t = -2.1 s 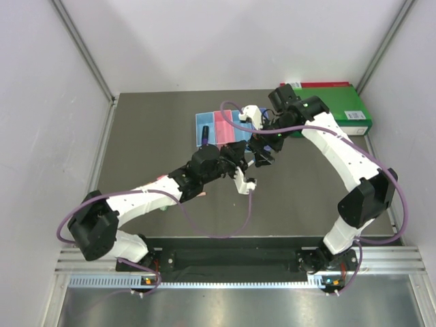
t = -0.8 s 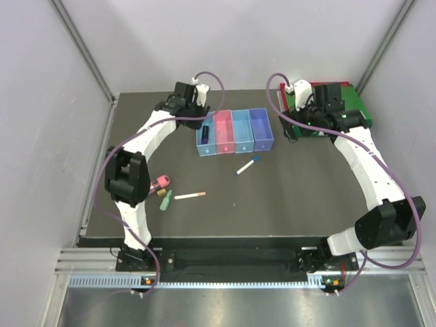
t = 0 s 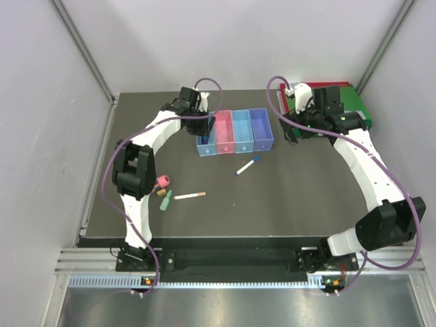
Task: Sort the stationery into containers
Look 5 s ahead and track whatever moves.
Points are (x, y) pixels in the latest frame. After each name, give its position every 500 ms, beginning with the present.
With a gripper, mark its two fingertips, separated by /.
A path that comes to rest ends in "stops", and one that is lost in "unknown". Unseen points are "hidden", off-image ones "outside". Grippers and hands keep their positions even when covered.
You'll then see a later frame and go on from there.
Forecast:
white pen with orange cap: (189, 196) (189, 196) (189, 196) (189, 196) (190, 197) (190, 199) (195, 187) (203, 161) hidden hidden hidden
robot's left gripper: (206, 136)/(208, 136) (202, 136)/(211, 137) (197, 138)/(203, 145) (187, 180)/(189, 188) (188, 192)/(190, 200) (191, 199)/(191, 201) (192, 198)/(193, 200) (199, 157)/(200, 159) (186, 136)/(187, 138) (182, 135)/(184, 137) (180, 131)/(182, 132)
robot's right gripper: (286, 137)/(308, 123) (286, 137)/(307, 124) (286, 147)/(304, 130) (286, 147)/(304, 129) (282, 149)/(300, 133) (270, 155)/(286, 139) (267, 158)/(283, 142) (263, 169)/(278, 155) (248, 176)/(262, 163) (232, 175)/(245, 161) (228, 184)/(239, 170)

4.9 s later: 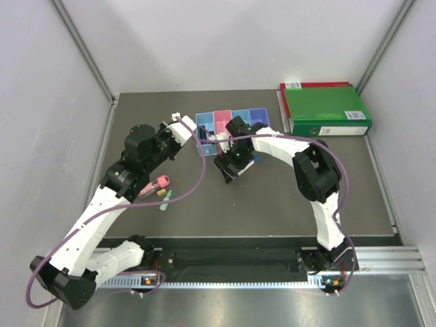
white pen with orange cap: hidden hidden hidden hidden (223, 120) (225, 126) (222, 134) stops
white pen with blue cap: (248, 166) (247, 173) (249, 176) (253, 173) (256, 170) (256, 170) (255, 171) (252, 172) (251, 173) (244, 149) (231, 128)
robot's left gripper: (181, 132)/(183, 134) (182, 123)/(184, 125) (185, 112)/(187, 113) (213, 112)/(215, 112) (224, 120)/(226, 120) (225, 123)/(229, 123) (224, 127)/(228, 127) (199, 101)/(205, 102) (182, 119)/(188, 121) (167, 127)/(182, 133) (157, 126)/(181, 138)
robot's right gripper: (228, 183)/(239, 169) (233, 188)/(244, 174) (244, 191)/(256, 176) (250, 180)/(267, 169) (248, 175)/(263, 168) (249, 173)/(261, 168) (251, 172)/(258, 169) (253, 172)/(253, 172) (252, 173)/(252, 173) (246, 147)/(246, 147) (231, 133)/(231, 133)

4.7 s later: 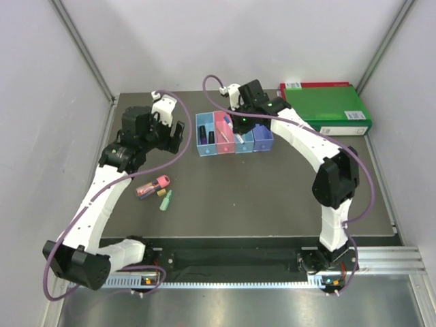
white pen with orange cap: (223, 134) (223, 134) (223, 134) (223, 134) (223, 134) (221, 134) (221, 134) (221, 134) (221, 134) (221, 135) (216, 140)
white pen with blue cap: (234, 130) (228, 127) (226, 126) (225, 127) (226, 129) (228, 131) (229, 132) (229, 132) (229, 132) (229, 133) (224, 137)
robot's left gripper: (161, 128)/(182, 138) (155, 130)/(179, 142) (155, 135)/(179, 147) (156, 139)/(179, 151) (157, 140)/(180, 152) (158, 142)/(181, 153) (159, 142)/(182, 154) stops
robot's right gripper: (236, 131)/(236, 131) (229, 132)/(229, 131) (228, 125)/(228, 125) (226, 125)/(226, 125) (225, 127)/(225, 127) (222, 129)/(227, 126) (234, 120)/(237, 118) (235, 125)/(239, 122) (232, 132)/(238, 128) (232, 133)/(234, 132) (228, 136)/(230, 136)

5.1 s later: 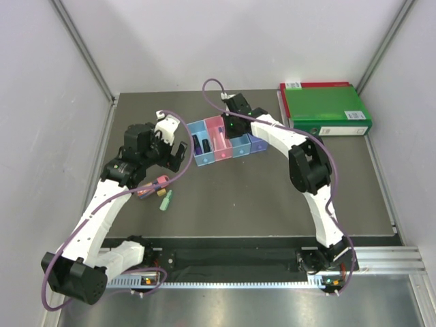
robot's left gripper: (162, 144)/(183, 157) (162, 144)/(184, 157) (163, 142)/(185, 155) (164, 142)/(185, 156) (164, 141)/(185, 155) (163, 141)/(185, 154) (164, 144)/(185, 157) (160, 157)/(180, 171) (133, 173)/(150, 188) (141, 185)/(151, 204) (143, 187)/(149, 206)
robot's right gripper: (226, 138)/(228, 137) (226, 138)/(227, 138) (222, 138)/(224, 139) (221, 138)/(222, 138) (222, 142)/(223, 142) (221, 143)/(223, 143) (214, 151)/(230, 152) (215, 127)/(237, 122) (245, 97)/(268, 92) (252, 89)/(276, 82) (252, 92)/(276, 85)

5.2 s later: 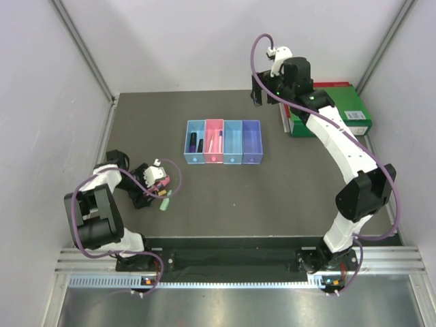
clear pen tube with pink cap: (154, 187) (156, 184) (151, 168) (155, 149) (176, 150) (193, 144) (206, 141) (206, 146) stops
robot's left gripper: (144, 186)/(151, 205) (146, 188)/(151, 199) (141, 178)/(147, 189) (138, 145)/(147, 159) (168, 148)/(172, 164) (192, 138)/(195, 154) (192, 138)/(196, 154) (193, 140)/(197, 156) (195, 146)/(199, 162) (195, 139)/(201, 155) (198, 142)/(202, 158)
robot's right gripper: (252, 95)/(276, 88) (250, 95)/(273, 87) (241, 114)/(261, 105) (230, 123)/(242, 114) (218, 141)/(224, 131) (215, 144)/(222, 132) (217, 142)/(225, 130) (218, 141)/(225, 130) (217, 145)/(220, 135) (217, 146)/(220, 135) (216, 147)/(219, 138)

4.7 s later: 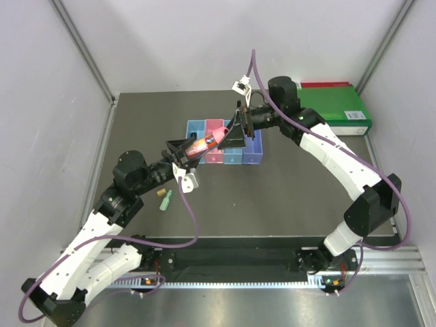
clear pen tube with pink cap: (206, 143) (208, 147) (209, 149) (231, 119) (250, 124) (258, 135) (254, 141) stops
robot's left gripper: (196, 139)/(202, 155) (199, 144)/(203, 160) (197, 140)/(204, 166) (181, 152)/(190, 178) (166, 156)/(177, 182) (160, 155)/(171, 181) (158, 155)/(170, 181) (158, 155)/(170, 181) (159, 156)/(171, 181) (168, 166)/(177, 192) (168, 188)/(176, 209)
robot's right gripper: (217, 146)/(220, 136) (214, 148)/(216, 141) (215, 149)/(216, 145) (233, 122)/(238, 115) (263, 134)/(267, 126) (261, 131)/(264, 122) (258, 140)/(260, 133) (255, 144)/(257, 136) (251, 147)/(257, 132) (255, 116)/(269, 94) (265, 119)/(283, 98)

